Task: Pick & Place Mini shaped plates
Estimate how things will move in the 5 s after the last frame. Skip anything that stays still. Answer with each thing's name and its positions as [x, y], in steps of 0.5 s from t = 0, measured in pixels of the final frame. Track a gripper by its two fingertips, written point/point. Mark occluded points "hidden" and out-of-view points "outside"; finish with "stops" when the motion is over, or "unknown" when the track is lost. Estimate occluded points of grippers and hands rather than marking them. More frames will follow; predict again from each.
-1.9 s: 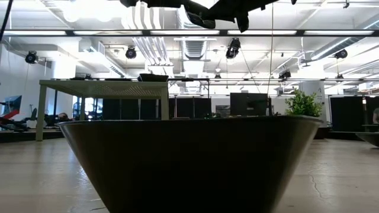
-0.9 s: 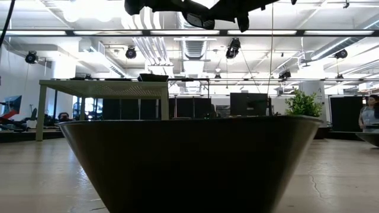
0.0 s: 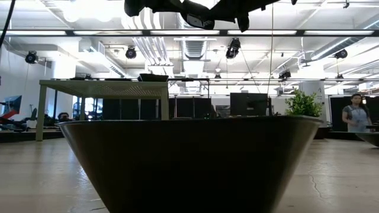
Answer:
small black faceted dish: [198, 18] [198, 18] [198, 18] [198, 17] [185, 18] [165, 22] [143, 29] [122, 53] [118, 67] [119, 70] [120, 70]
robot's left gripper: [183, 10]/[183, 10] [183, 10]/[183, 10] [183, 10]/[183, 10] [183, 10]/[183, 10] [180, 10]/[180, 10] [167, 16]/[167, 16] [126, 27]/[126, 27] [108, 49]/[108, 49] [105, 61]/[106, 61] [107, 64]/[107, 64] [107, 64]/[107, 64]
robot's right gripper: [206, 16]/[206, 16] [206, 16]/[206, 16] [206, 16]/[206, 16] [204, 14]/[207, 18] [204, 7]/[208, 14] [221, 0]/[223, 7] outside/[230, 5] stops

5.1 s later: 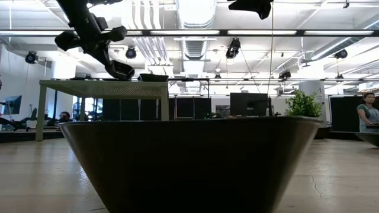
small black faceted dish: [120, 70] [120, 70] [120, 75] [118, 77] [117, 79] stops
robot's left gripper: [107, 64]/[107, 64] [107, 64]/[107, 64] [106, 64]/[108, 64] [104, 62]/[109, 61] [119, 44]/[121, 44] [126, 20]/[126, 20] [137, 19]/[137, 19] [149, 18]/[149, 18] [158, 5]/[158, 5] [149, 5]/[148, 3] [149, 44]/[143, 30]
robot's right gripper: outside/[229, 7] [228, 0]/[229, 8] [228, 0]/[229, 8] [228, 0]/[229, 8] [230, 8]/[231, 12] [233, 20]/[233, 20] [240, 18]/[240, 18] [259, 26]/[259, 26] [268, 42]/[268, 42] [275, 32]/[275, 32] [275, 32]/[275, 32]

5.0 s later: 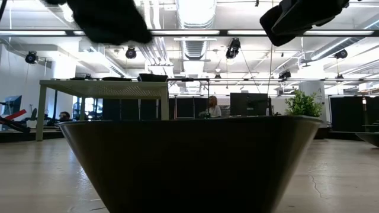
black square bowl: [189, 167] [189, 167] [189, 167] [189, 167] [181, 166] [177, 123] [173, 70] [170, 22] [170, 21] [163, 49] [156, 57]
robot's left gripper: [149, 44]/[143, 30] [158, 110]/[160, 100] [156, 129]/[162, 119] [164, 122]/[171, 110] [164, 136]/[172, 125] [162, 161]/[170, 152] [167, 142]/[167, 142] [168, 48]/[168, 48] [161, 31]/[161, 31] [149, 50]/[149, 50] [136, 62]/[136, 62]
robot's right gripper: [275, 32]/[275, 32] [275, 32]/[275, 32] [275, 33]/[275, 33] [275, 33]/[275, 33] [275, 33]/[275, 33] [274, 32]/[274, 32] [274, 30]/[274, 31] [273, 29]/[273, 29] [273, 29]/[273, 29] [267, 14]/[267, 15] [242, 30]/[242, 30]

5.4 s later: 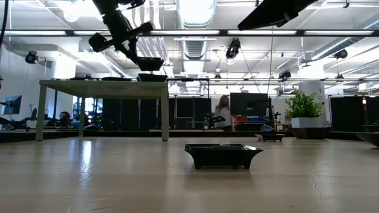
black square bowl: [150, 64] [151, 66] [154, 74] stops
robot's left gripper: [135, 62]/[135, 62] [137, 64]/[137, 64] [136, 65]/[139, 64] [138, 49]/[142, 47] [143, 9]/[145, 7] outside [153, 7]/[153, 7] outside stops
robot's right gripper: [240, 29]/[240, 29] [240, 30]/[240, 30] [240, 30]/[240, 30] [241, 31]/[241, 31] [243, 37]/[243, 37] [245, 40]/[245, 40] [279, 74]/[279, 74] [347, 102]/[347, 102] [357, 106]/[357, 106] [365, 113]/[365, 113] [368, 115]/[371, 115]

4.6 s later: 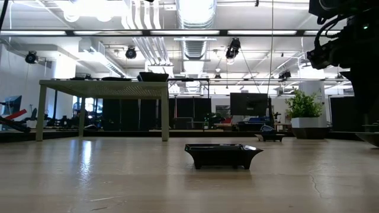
dark round dish: [377, 140] [377, 140] [377, 140] [377, 140] [372, 138] [336, 128] [254, 113] [205, 128] [205, 135] [205, 141] [205, 141]
robot's right gripper: [365, 113]/[366, 113] [371, 119]/[375, 119] [377, 129]/outside [375, 136]/[378, 135] outside [330, 116]/[330, 116] [251, 114]/[251, 113] [213, 124]/[213, 124] [214, 134]/[214, 134] [217, 139]/[213, 136] [223, 108]/[218, 104]

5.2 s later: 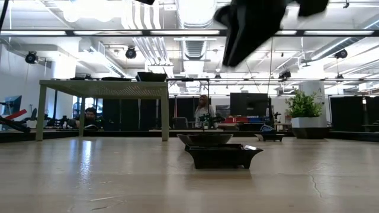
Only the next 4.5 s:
dark round dish: [205, 141] [205, 141] [205, 141] [205, 141] [206, 141] [207, 141] [210, 140] [214, 127] [187, 49] [158, 9]
robot's left gripper: [152, 1]/[153, 1] [157, 13]/[158, 12] [169, 71]/[175, 68] [171, 108]/[178, 107] [181, 125]/[187, 124] [182, 136]/[189, 135] [185, 138]/[189, 137] [190, 116]/[190, 116] [169, 41]/[169, 41] [141, 5]/[141, 5]
robot's right gripper: [232, 66]/[228, 65] outside outside outside stops

